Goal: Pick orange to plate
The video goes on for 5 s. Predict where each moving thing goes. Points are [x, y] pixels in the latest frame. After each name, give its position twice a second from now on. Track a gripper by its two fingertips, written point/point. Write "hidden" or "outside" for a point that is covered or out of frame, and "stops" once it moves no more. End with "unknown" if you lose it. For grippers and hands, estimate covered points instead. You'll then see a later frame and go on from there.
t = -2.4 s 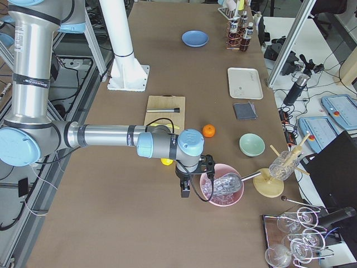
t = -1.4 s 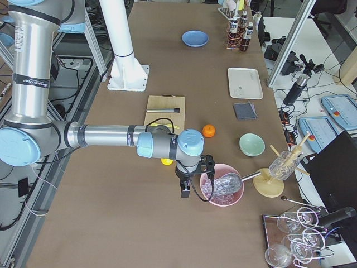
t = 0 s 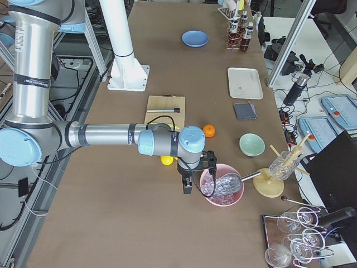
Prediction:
blue plate: [195, 39] [195, 39] [195, 39] [195, 39] [195, 39] [195, 39] [195, 39] [198, 42] [201, 46] [202, 53] [200, 62]
robot's left gripper: outside outside [202, 1]/[199, 5] [201, 18]/[198, 22] [201, 30]/[199, 34] [200, 32]/[198, 35] [198, 34]/[197, 35] [198, 32]/[198, 32] [201, 38]/[201, 38] [198, 57]/[198, 57] [194, 69]/[194, 69]
robot's right gripper: [184, 170]/[186, 190] [190, 158]/[194, 177] [196, 141]/[198, 158] [201, 126]/[201, 142] [201, 124]/[201, 139] stops

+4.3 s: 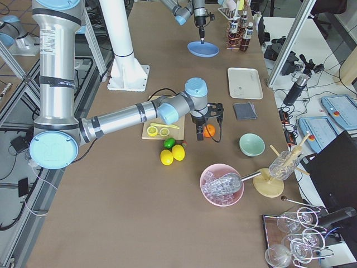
blue plate: [203, 49] [201, 59] [199, 69] [197, 79] stops
orange: [209, 131] [209, 131] [209, 131] [209, 131] [209, 131] [209, 131] [209, 131] [209, 129] [208, 124] [208, 119] [205, 101]
robot's left gripper: [201, 50]/[201, 50] [194, 66]/[194, 66] [195, 70]/[195, 70] [198, 64]/[198, 67] [211, 36]/[210, 39] [211, 7]/[209, 10] outside stops
robot's right gripper: [202, 124]/[201, 139] [202, 124]/[201, 139] [202, 123]/[202, 138] [205, 120]/[205, 135] [211, 116]/[212, 130] [214, 115]/[215, 128] [214, 115]/[215, 128] [212, 121]/[213, 133] [210, 125]/[211, 137] [210, 121]/[210, 131] [207, 89]/[205, 97]

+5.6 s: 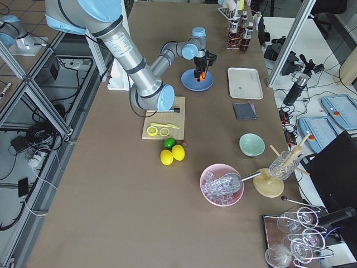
robot's right gripper: [201, 75]/[197, 81] [198, 76]/[194, 82] [199, 76]/[195, 82] [203, 69]/[199, 78] [215, 75]/[212, 84] [218, 105]/[220, 117] [210, 142]/[214, 158] [191, 170]/[193, 189] [187, 175]/[188, 194] [188, 173]/[188, 193] [188, 170]/[188, 189]

